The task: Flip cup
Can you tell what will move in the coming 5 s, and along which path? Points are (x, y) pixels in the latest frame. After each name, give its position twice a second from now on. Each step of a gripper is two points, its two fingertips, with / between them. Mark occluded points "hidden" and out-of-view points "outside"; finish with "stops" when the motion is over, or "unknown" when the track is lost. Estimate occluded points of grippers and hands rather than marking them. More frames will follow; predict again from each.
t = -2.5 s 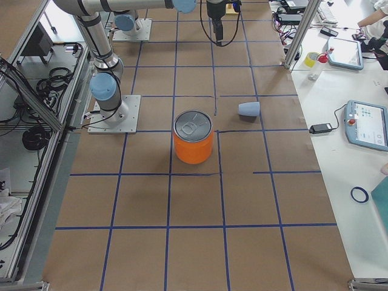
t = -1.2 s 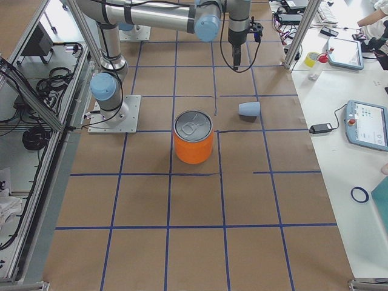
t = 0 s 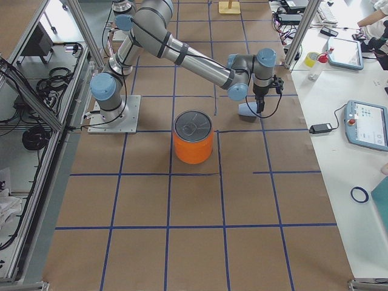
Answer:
light blue cup: (249, 109) (249, 109) (249, 109) (249, 109) (246, 96) (243, 82) (240, 69) (230, 58) (222, 51) (220, 52) (218, 54)
robot's right gripper: (257, 100)/(259, 113) (256, 102)/(258, 115) (254, 104)/(257, 117) (253, 106)/(255, 117) (251, 110)/(252, 114) (253, 98)/(254, 102) (245, 69)/(247, 73) (229, 53)/(233, 55) (220, 49)/(225, 50) (216, 54)/(221, 53) (215, 55)/(219, 54)

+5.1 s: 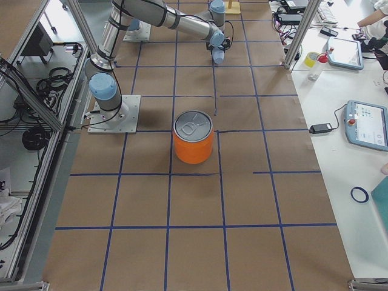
robot's left gripper: outside outside outside outside outside outside/(214, 2) (223, 19)/(225, 22) (225, 37)/(226, 39) (221, 45)/(222, 47) (219, 49)/(221, 50) (219, 51)/(220, 52)
robot's right gripper: (215, 55)/(219, 54) (214, 56)/(219, 55) (211, 56)/(220, 55) (211, 51)/(221, 50) (212, 42)/(222, 43) (214, 34)/(228, 40) (210, 30)/(221, 39) (213, 32)/(218, 43) (214, 33)/(216, 45) stops

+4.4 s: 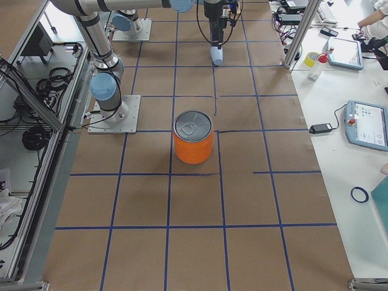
light blue cup: (216, 55) (217, 55) (220, 49) (223, 43) (227, 34) (233, 23) (235, 20) (234, 23) stops
robot's left gripper: (219, 48)/(221, 49) (219, 51)/(220, 52) (222, 49)/(223, 50) (227, 45)/(227, 45) (234, 31)/(234, 31) (238, 23)/(238, 23) (236, 23)/(236, 24) (235, 25)/(236, 26) (234, 19)/(235, 25) (229, 5)/(231, 12) outside

